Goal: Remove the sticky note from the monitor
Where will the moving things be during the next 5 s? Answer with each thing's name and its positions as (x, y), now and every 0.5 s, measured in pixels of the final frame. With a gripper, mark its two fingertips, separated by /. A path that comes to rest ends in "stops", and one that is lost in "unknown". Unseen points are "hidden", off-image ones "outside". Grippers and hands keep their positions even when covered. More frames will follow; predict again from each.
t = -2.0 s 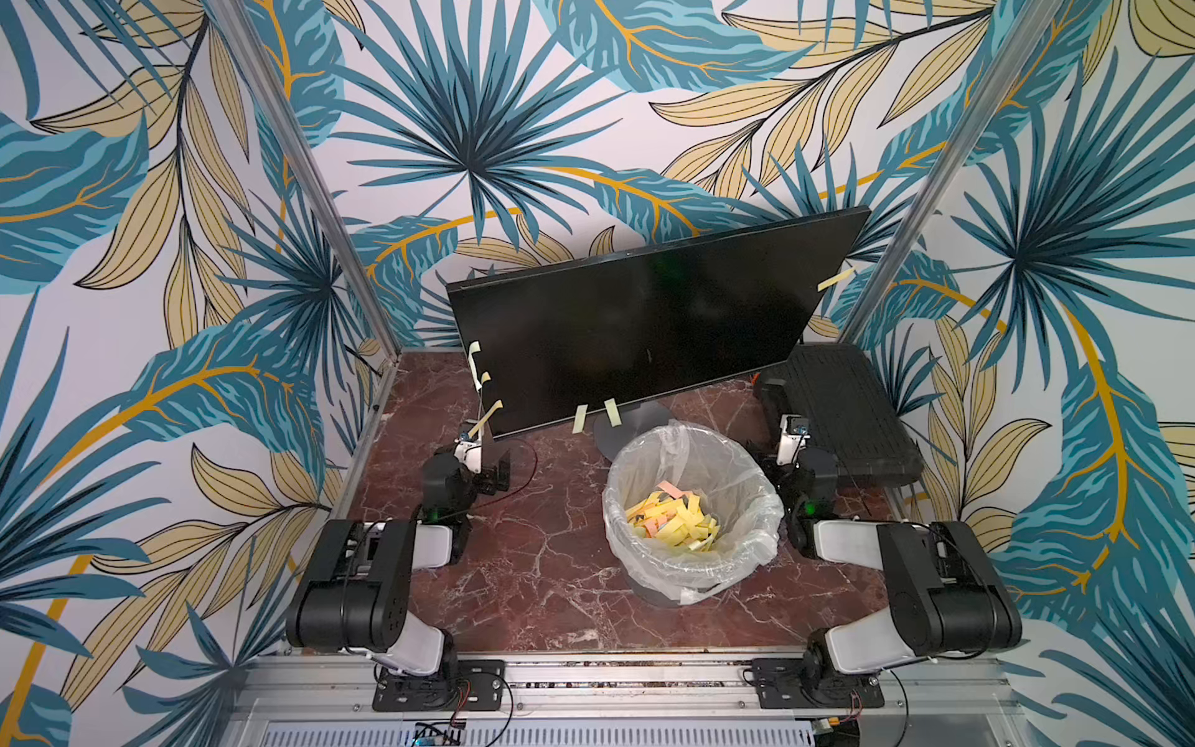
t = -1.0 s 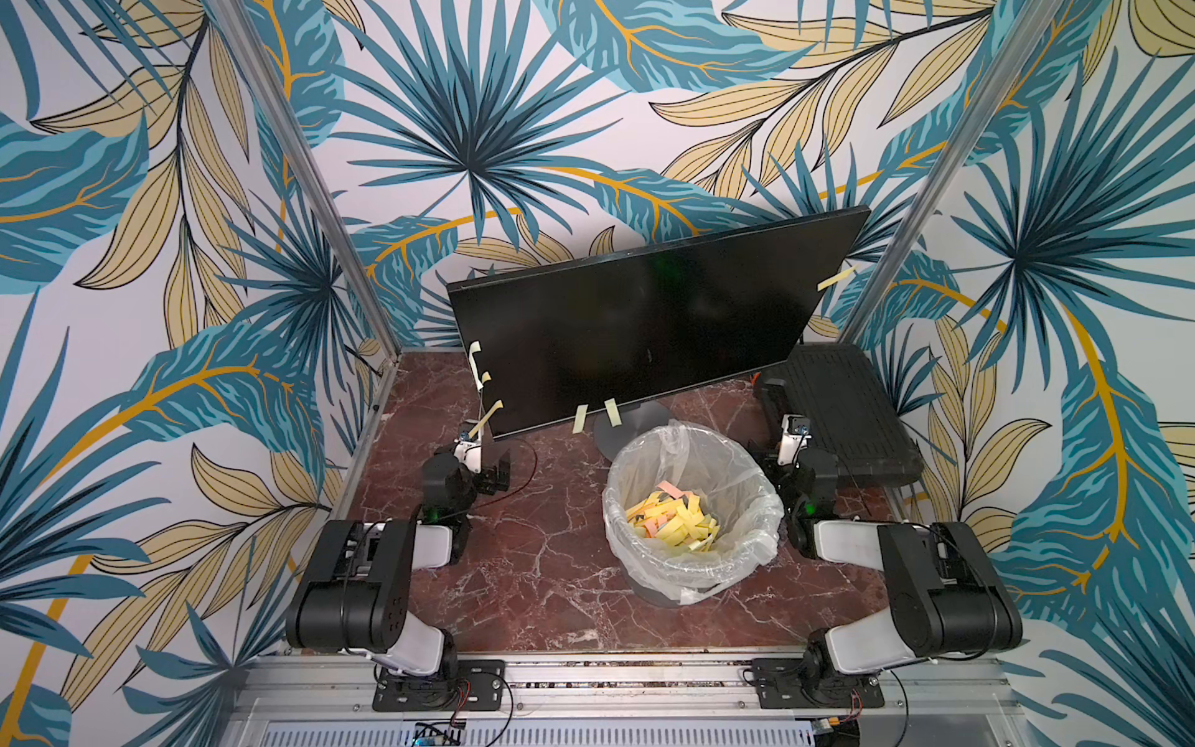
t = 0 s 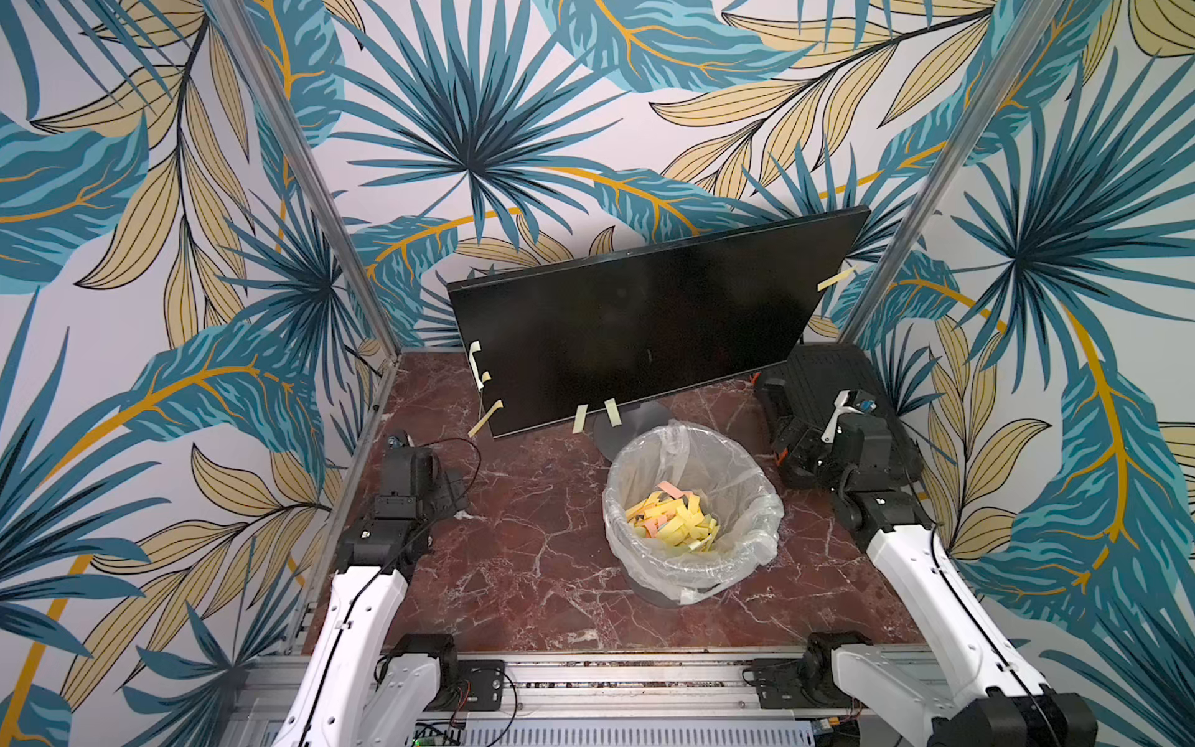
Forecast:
pale green sticky note: (474, 364) (474, 364) (474, 364) (474, 364) (474, 364) (474, 364) (475, 362) (481, 382) (534, 398) hidden (691, 517)
robot's left gripper: (396, 499)/(452, 481) (400, 493)/(450, 465) (418, 409)/(466, 396) (441, 365)/(491, 351) (451, 381)/(498, 370) (460, 379)/(492, 371) (475, 376)/(477, 376) (469, 401)/(472, 401) (603, 435)/(606, 437) (669, 469)/(682, 478) (635, 434)/(694, 469)
robot's right gripper: (784, 418)/(828, 439) (769, 405)/(802, 418) (712, 422)/(736, 423) (626, 436)/(654, 430) (612, 430)/(641, 424) (613, 427)/(642, 421) (616, 423)/(646, 418) (629, 427)/(659, 421) (685, 441)/(718, 436) (731, 467)/(767, 464) (723, 467)/(762, 464)

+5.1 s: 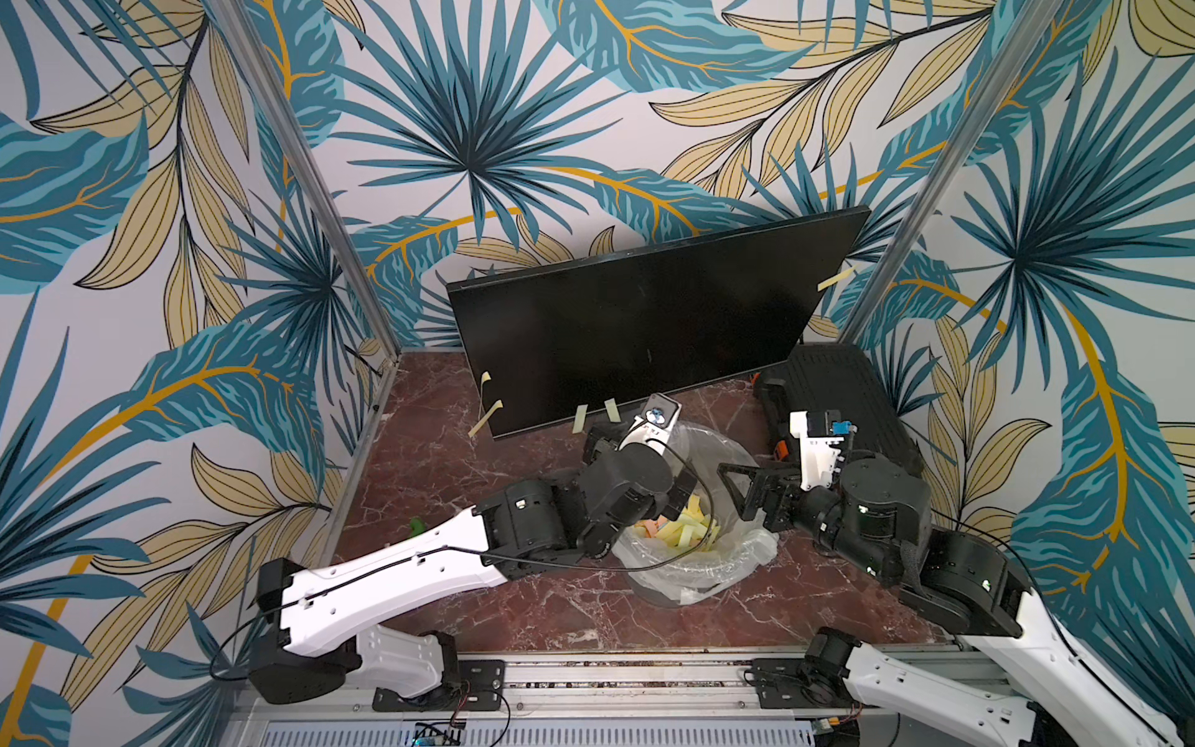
curled yellow sticky note: (484, 379) (484, 379) (484, 379) (484, 379) (484, 379) (484, 379) (485, 391) (475, 407) (520, 421) (599, 435) (671, 453)
robot's left gripper: (627, 428)/(688, 462) (514, 402)/(584, 413) (396, 406)/(471, 398) (446, 406)/(507, 406) (463, 401)/(508, 400) (481, 398)/(499, 398) (482, 408)/(485, 408) (473, 429)/(476, 429) (518, 439)/(521, 439) (596, 438)/(598, 439) (669, 459)/(671, 460)
robot's right gripper: (722, 467)/(761, 464) (693, 458)/(729, 451) (637, 442)/(668, 433) (585, 447)/(616, 435) (581, 449)/(612, 436) (588, 444)/(619, 432) (592, 444)/(624, 432) (595, 445)/(628, 433) (614, 445)/(648, 433) (652, 457)/(688, 446) (704, 479)/(741, 472)

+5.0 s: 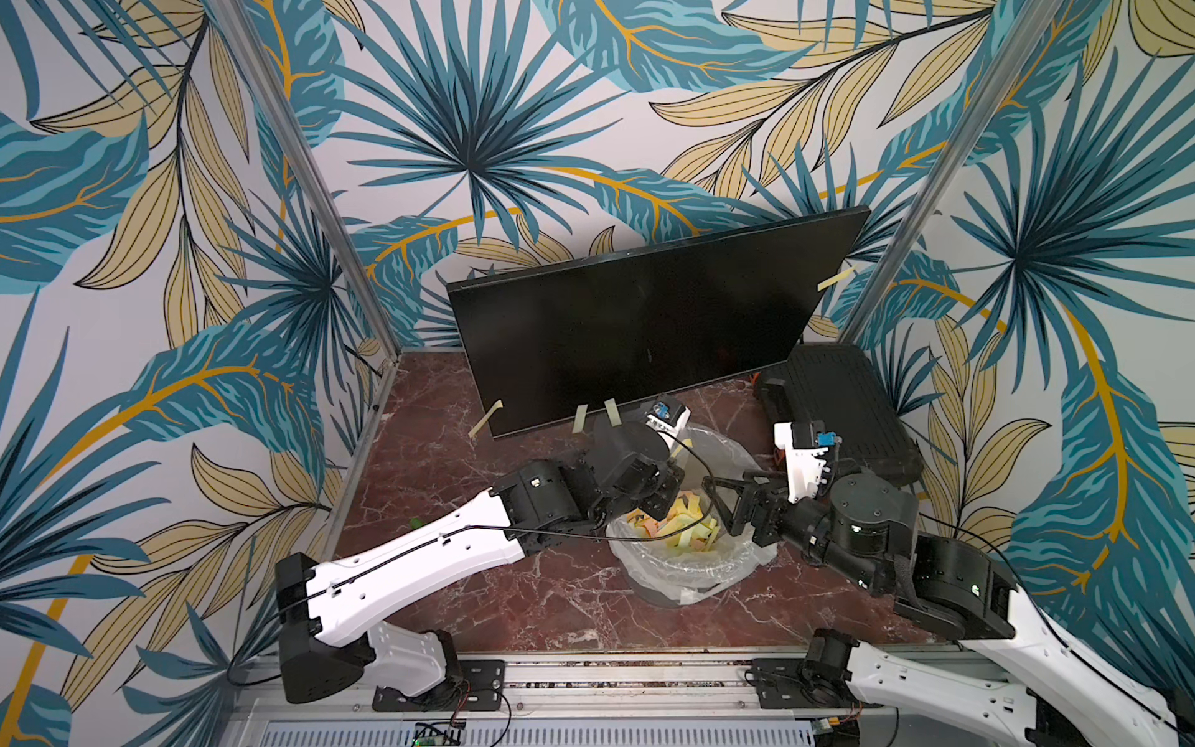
curled yellow sticky note: (676, 454) hidden hidden (668, 514) stops
long yellow sticky note: (485, 418) (485, 418) (485, 418) hidden (485, 418) (485, 418) (485, 418) (485, 418) (488, 423) (491, 432) (523, 438)
robot's left gripper: (671, 461)/(673, 462) (665, 459)/(692, 477) (598, 419)/(659, 448) (464, 434)/(529, 440) (427, 446)/(490, 441) (445, 432)/(496, 429) (465, 423)/(501, 425) (476, 421)/(488, 421) (484, 428)/(486, 428) (485, 444)/(487, 444) (508, 451)/(510, 452)
robot's right gripper: (706, 481)/(743, 473) (713, 485)/(751, 479) (704, 482)/(745, 475) (665, 471)/(706, 460) (606, 465)/(643, 450) (575, 462)/(607, 446) (566, 464)/(598, 447) (566, 463)/(599, 447) (569, 460)/(602, 444) (577, 459)/(611, 443) (585, 460)/(620, 445)

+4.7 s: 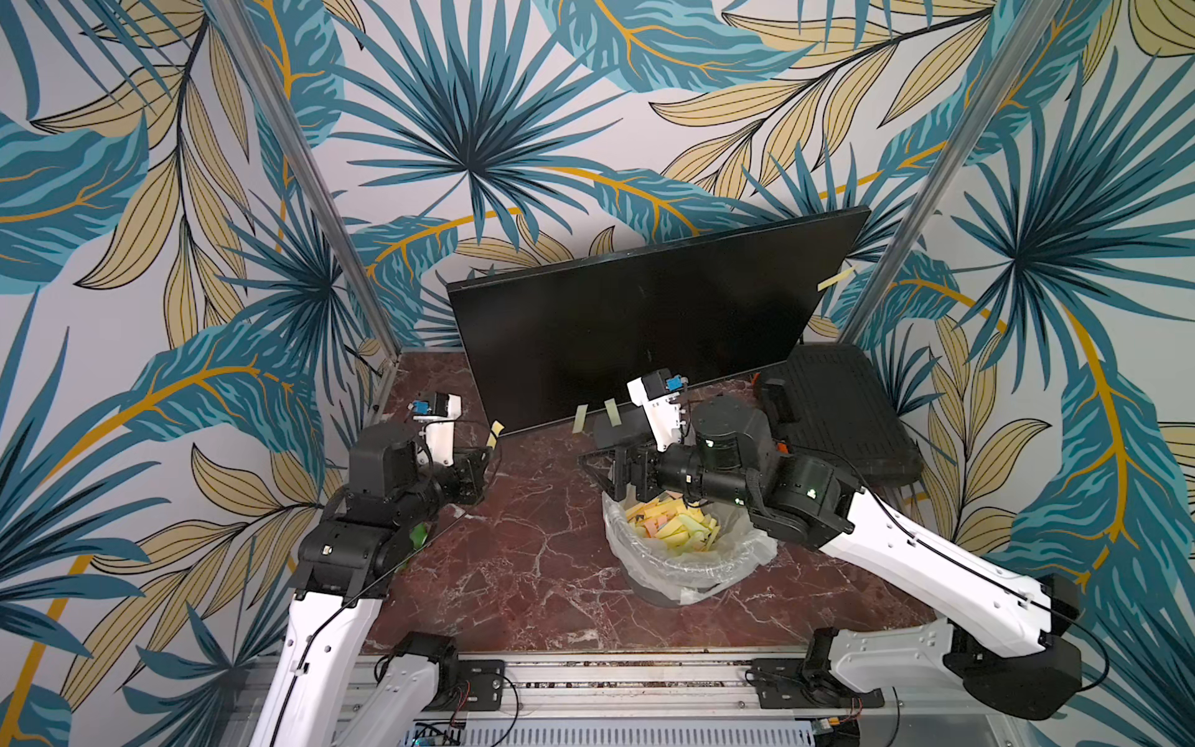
long yellow sticky note: (493, 435) (542, 440) (607, 445) (665, 453) (687, 482) (689, 509) stops
robot's left gripper: (490, 451)/(492, 451) (527, 454)/(529, 454) (600, 461)/(602, 461) (660, 465)/(663, 467) (668, 462)/(690, 476) (626, 428)/(684, 460) (537, 467)/(590, 477) (533, 507)/(573, 507) (532, 497)/(564, 496) (552, 486)/(584, 488) (564, 470)/(594, 475)
robot's right gripper: (579, 459)/(613, 443) (591, 462)/(627, 446) (629, 472)/(667, 458) (697, 483)/(740, 473) (710, 486)/(755, 477) (703, 486)/(749, 477) (687, 481)/(731, 471) (661, 481)/(703, 469) (648, 478)/(689, 465) (639, 475)/(679, 462) (640, 473)/(680, 460)

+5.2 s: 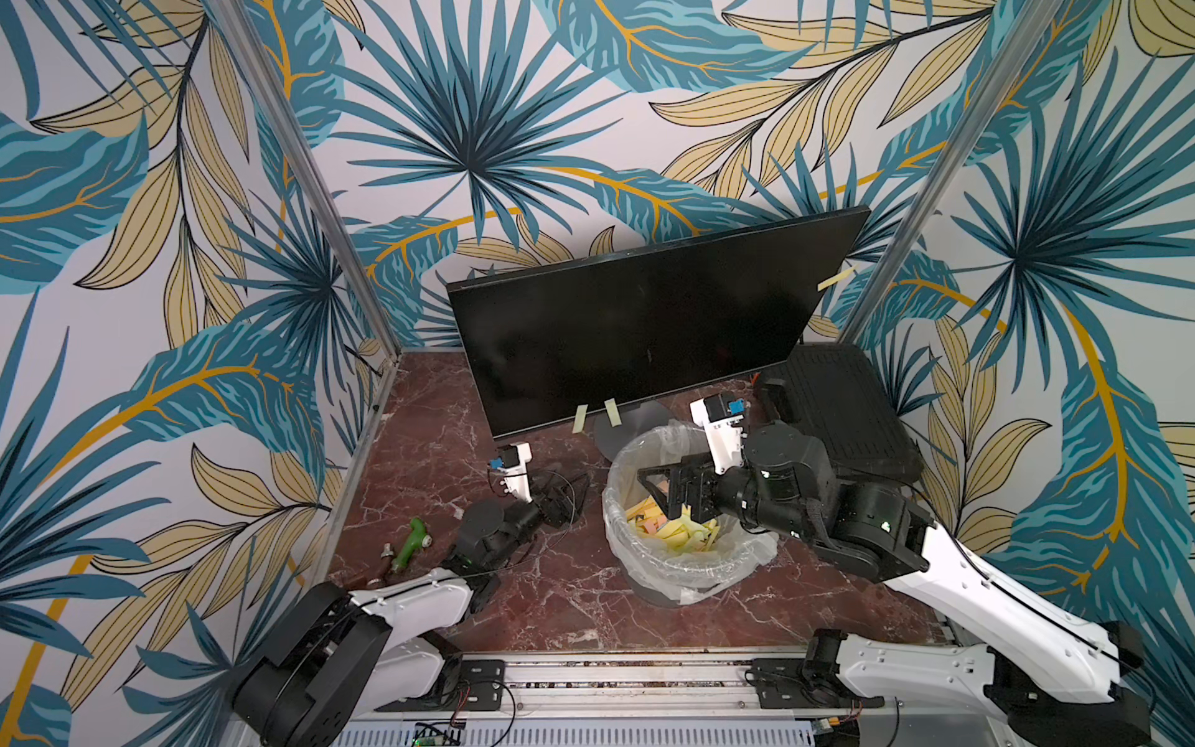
robot's left gripper: (560, 465)/(590, 472) (552, 470)/(585, 476) (566, 470)/(594, 472) (572, 449)/(598, 453) (578, 436)/(597, 437) (586, 433)/(595, 434) (576, 445)/(595, 447) (577, 438)/(597, 440) (575, 426)/(590, 428) (576, 428)/(581, 429) (577, 429)/(579, 429)

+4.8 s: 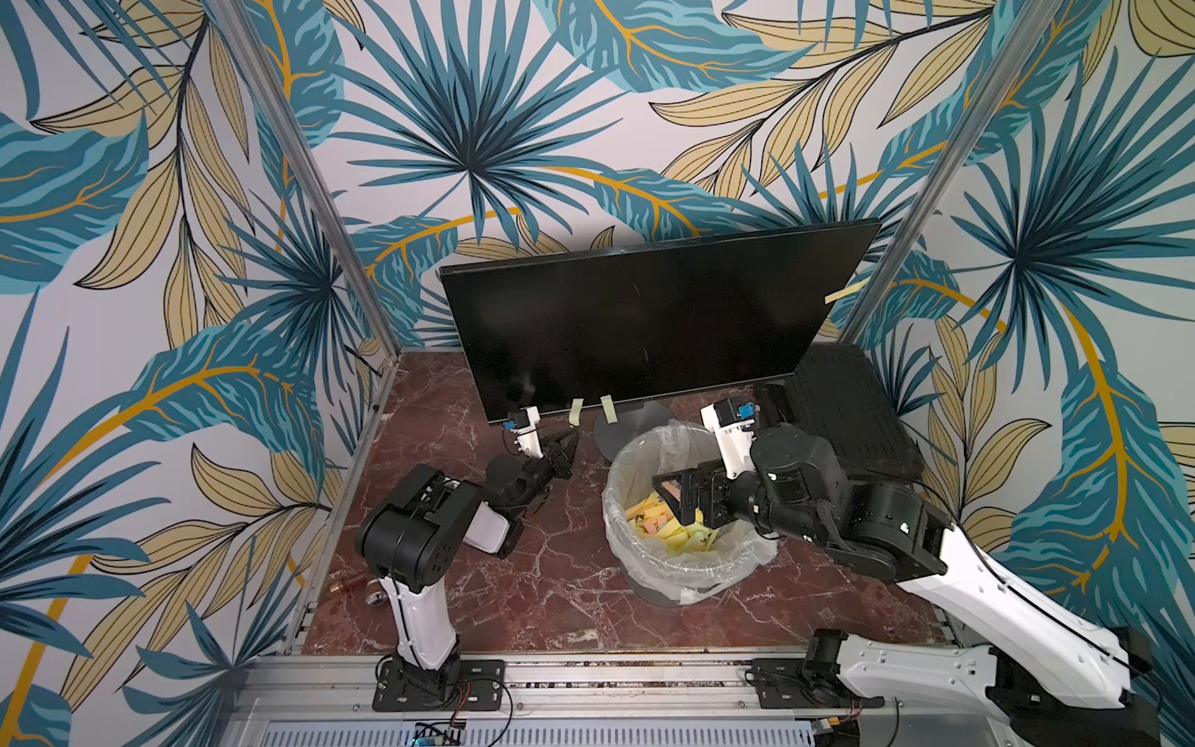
pale green sticky note: (689, 521) (689, 521) (689, 521) (689, 521) (689, 521) (689, 521) (689, 521) (679, 522) (647, 522) (590, 520) (549, 519)
curled yellow sticky note: (668, 514) (668, 514) (668, 514) (668, 514) (668, 514) (668, 514) hidden (660, 515) (627, 516) (572, 514) (534, 514)
long yellow sticky note: (687, 514) (687, 514) (687, 514) (687, 514) (687, 514) (687, 514) (687, 514) (678, 514) (646, 515) (588, 513) (547, 512)
long pale green sticky note: (575, 411) (577, 416) (584, 418) (641, 427) (688, 452) (693, 492) (690, 520) (679, 524) (647, 524) (590, 522) (539, 521)
plastic-lined waste bin: (691, 512) (691, 512) (691, 512) (691, 512) (691, 512) (691, 512) (691, 512) (679, 512) (639, 512) (574, 511) (512, 510)
robot's left gripper: (578, 428)/(579, 428) (574, 430)/(575, 430) (585, 445)/(586, 445) (616, 441)/(617, 442) (680, 492)/(682, 494) (676, 485)/(688, 496) (655, 459)/(700, 499) (631, 435)/(683, 470) (626, 433)/(679, 465) (578, 424)/(637, 442) (524, 430)/(586, 432)
robot's right gripper: (654, 480)/(696, 467) (654, 481)/(697, 468) (658, 477)/(702, 464) (707, 435)/(754, 434) (752, 441)/(799, 452) (741, 471)/(782, 484) (731, 478)/(770, 491) (709, 493)/(743, 507) (672, 495)/(703, 507) (604, 497)/(638, 504) (533, 493)/(568, 496)

